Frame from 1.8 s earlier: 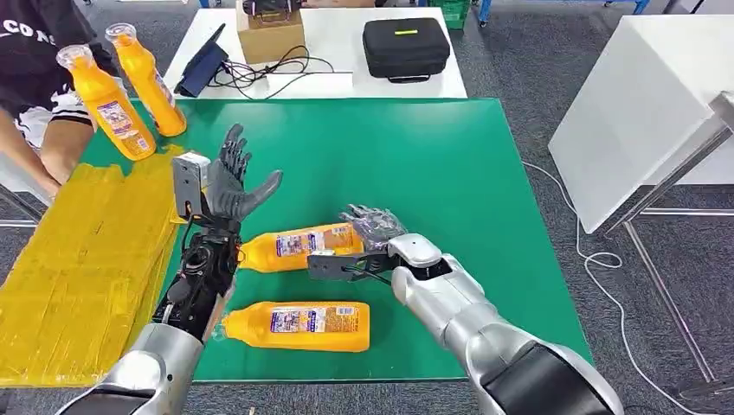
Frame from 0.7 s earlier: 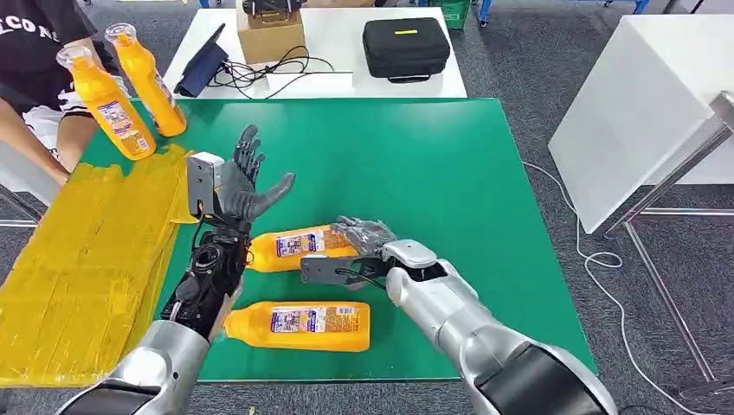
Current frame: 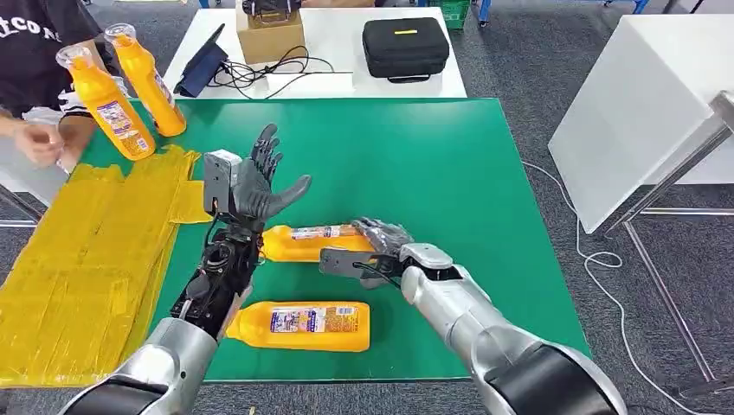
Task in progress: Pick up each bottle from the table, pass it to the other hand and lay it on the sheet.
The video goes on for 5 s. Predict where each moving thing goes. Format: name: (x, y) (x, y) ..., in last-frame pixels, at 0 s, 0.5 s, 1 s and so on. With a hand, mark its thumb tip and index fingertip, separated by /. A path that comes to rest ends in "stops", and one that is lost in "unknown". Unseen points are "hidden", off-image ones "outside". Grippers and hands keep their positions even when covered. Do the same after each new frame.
orange bottle: (314, 243) (317, 245) (315, 249) (308, 250) (300, 252) (320, 255) (340, 258) (360, 261) (363, 261) (363, 262) (354, 269)
orange bottle: (109, 105) (100, 108) (101, 174) (78, 135) (55, 95) (62, 92) (69, 90) (76, 87) stops
left robot hand: (309, 178)/(273, 125) (310, 180)/(274, 130) (307, 183)/(272, 134) (293, 187)/(255, 142) (279, 191)/(239, 149) (266, 199)/(225, 159) (253, 206)/(212, 169) (241, 213)/(198, 179) (238, 213)/(195, 179) stops
right robot hand: (358, 266)/(351, 224) (360, 268)/(353, 227) (359, 272)/(356, 233) (354, 273)/(350, 233) (350, 275)/(345, 234) (365, 282)/(365, 238) (380, 288)/(385, 243) (396, 295)/(405, 248) (398, 295)/(407, 243) (396, 297)/(403, 241) (383, 302)/(374, 245)
human hand on the left: (53, 134)/(61, 146) (87, 124)/(116, 146) (78, 152)/(71, 187) (72, 137)/(83, 159) (67, 122)/(95, 131) (71, 120)/(97, 130) (76, 118)/(100, 129) stops

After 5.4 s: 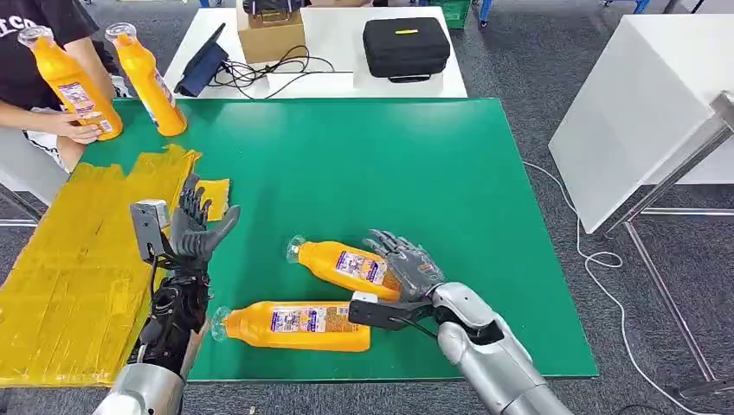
orange bottle: (351, 268) (350, 267) (352, 261) (354, 250) (354, 237) (354, 224) (386, 188) (400, 172) (365, 178) (328, 197) (325, 198)
left robot hand: (237, 207)/(194, 174) (237, 201)/(195, 168) (246, 201)/(205, 167) (252, 204)/(211, 169) (251, 205)/(212, 170) (250, 206)/(212, 172) (291, 206)/(266, 151) (335, 207)/(320, 133) (343, 203)/(325, 135) (339, 197)/(327, 122) (336, 198)/(327, 119)
right robot hand: (376, 299)/(364, 241) (370, 291)/(359, 228) (368, 286)/(364, 230) (369, 278)/(370, 230) (368, 267)/(374, 221) (367, 257)/(378, 212) (391, 232)/(413, 182) (399, 220)/(427, 166) (373, 224)/(398, 167) (333, 252)/(351, 190) (329, 255)/(347, 193)

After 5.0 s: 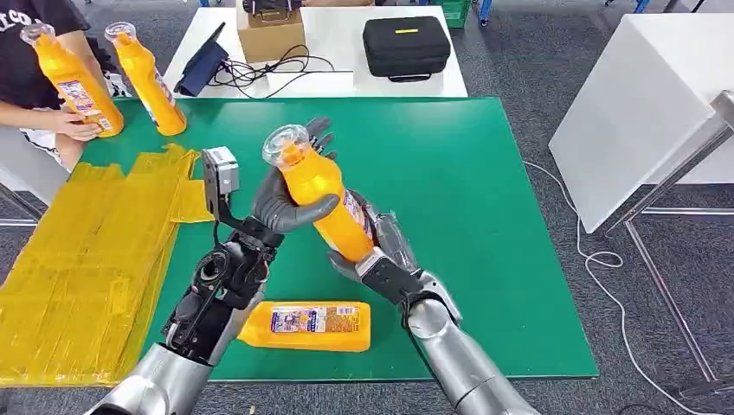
orange bottle: (325, 198) (328, 198) (330, 199) (292, 173) (235, 150) (213, 154) (183, 180) (145, 213) (141, 224) (148, 228) (149, 229)
orange bottle: (75, 84) (74, 83) (73, 83) (73, 83) (73, 83) (73, 83) (80, 78) (97, 72) stops
left robot hand: (336, 198)/(327, 119) (340, 197)/(338, 145) (342, 199)/(344, 157) (316, 175)/(303, 132) (273, 162)/(249, 109) (256, 179)/(257, 128) (230, 198)/(236, 153) (196, 221)/(200, 183) (196, 228)/(198, 193) (210, 229)/(211, 187) (238, 185)/(233, 146)
right robot hand: (329, 255)/(347, 193) (334, 254)/(352, 191) (336, 255)/(354, 192) (334, 259)/(360, 182) (338, 259)/(369, 173) (336, 258)/(365, 172) (335, 262)/(360, 175) (332, 265)/(354, 179) (331, 266)/(350, 180) (329, 266)/(344, 181) (329, 273)/(342, 189)
human hand on the left: (84, 116)/(101, 127) (83, 116)/(100, 126) (83, 116)/(100, 126) (83, 116)/(100, 126) (84, 116)/(101, 126) (84, 116)/(101, 126) (92, 112)/(108, 122) (106, 107)/(120, 118) (97, 109)/(110, 118) (79, 110)/(96, 119) (70, 134)/(81, 146)

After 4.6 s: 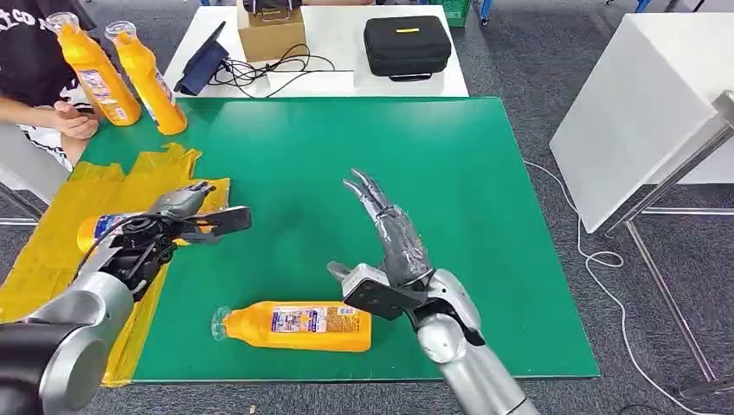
orange bottle: (149, 229) (149, 229) (149, 229) (51, 154) (67, 107) (73, 107) (77, 107) (78, 108) (75, 107) stops
orange bottle: (296, 326) (296, 326) (296, 326) (293, 325) (292, 318) (292, 304) (292, 299) (293, 297) (339, 242) (404, 190) (417, 177)
left robot hand: (213, 229)/(213, 186) (244, 174)/(237, 136) (183, 172)/(187, 72) (211, 163)/(189, 76) (229, 164)/(194, 80) (234, 164)/(200, 81) (238, 164)/(204, 81) (236, 166)/(201, 83) (224, 170)/(185, 98) (223, 169)/(188, 117) (256, 177)/(233, 129)
right robot hand: (328, 266)/(343, 181) (329, 275)/(342, 191) (305, 328)/(280, 256) (307, 338)/(287, 274) (305, 339)/(291, 281) (305, 333)/(296, 278) (306, 330)/(297, 278) (308, 327)/(300, 275) (348, 281)/(355, 230) (398, 237)/(429, 187) (407, 225)/(446, 174)
human hand on the left: (76, 110)/(93, 119) (69, 140)/(78, 152) (105, 218)/(96, 245) (63, 147)/(73, 179) (69, 134)/(88, 150) (67, 127)/(81, 146) outside outside outside outside outside

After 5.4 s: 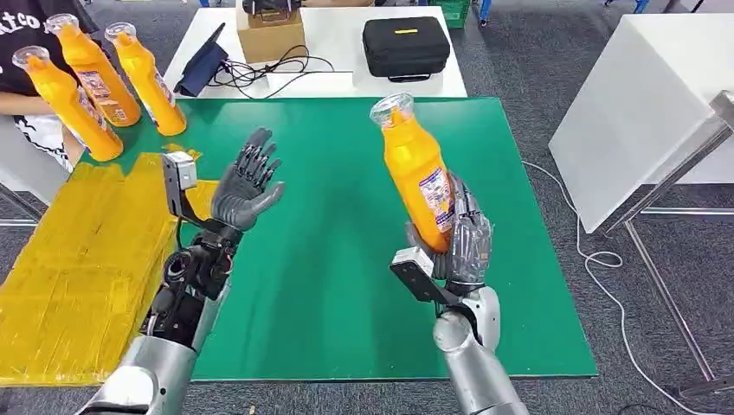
orange bottle: (419, 175) (414, 183) (387, 183) (360, 183) (342, 183) (337, 182) (344, 181) (343, 187) (320, 206) (311, 210) (310, 209)
left robot hand: (282, 185)/(265, 130) (314, 202)/(306, 127) (318, 202)/(308, 131) (322, 203)/(309, 134) (320, 204)/(306, 134) (317, 202)/(303, 134) (314, 203)/(304, 135) (314, 205)/(305, 135) (314, 206)/(308, 134) (312, 207)/(308, 130) (314, 209)/(319, 143)
right robot hand: (408, 224)/(448, 173) (407, 230)/(442, 180) (384, 233)/(419, 177) (361, 235)/(396, 173) (343, 238)/(374, 172) (340, 238)/(366, 171) (348, 235)/(375, 172) (347, 240)/(372, 177) (330, 260)/(344, 193) (323, 264)/(333, 194) (322, 263)/(332, 193)

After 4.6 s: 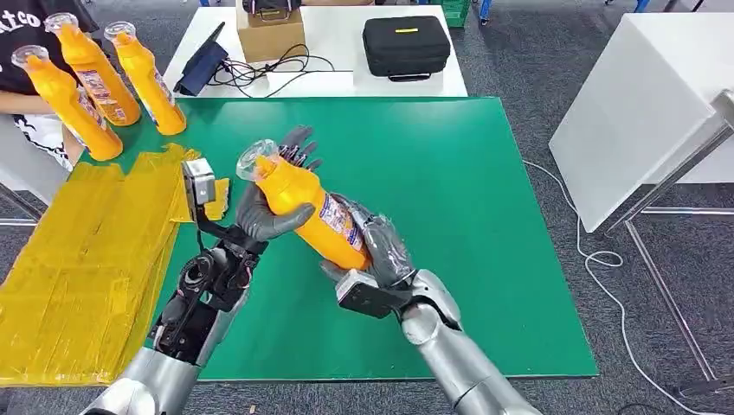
orange bottle: (310, 210) (310, 209) (305, 210) (306, 217) (259, 194) (193, 166) (179, 187) (172, 226) (165, 240) stops
left robot hand: (312, 207)/(307, 128) (314, 210)/(322, 147) (313, 213)/(317, 165) (311, 220)/(314, 178) (287, 194)/(270, 157) (247, 174)/(218, 127) (234, 196)/(229, 152) (223, 233)/(228, 193) (218, 240)/(216, 205) (218, 232)/(197, 200) (225, 205)/(196, 173)
right robot hand: (322, 264)/(331, 194) (322, 263)/(333, 193) (320, 264)/(328, 193) (322, 267)/(328, 198) (350, 265)/(383, 187) (397, 256)/(442, 204) (417, 248)/(456, 207) (426, 243)/(463, 207) (423, 233)/(460, 200) (418, 228)/(456, 196) (435, 229)/(459, 199)

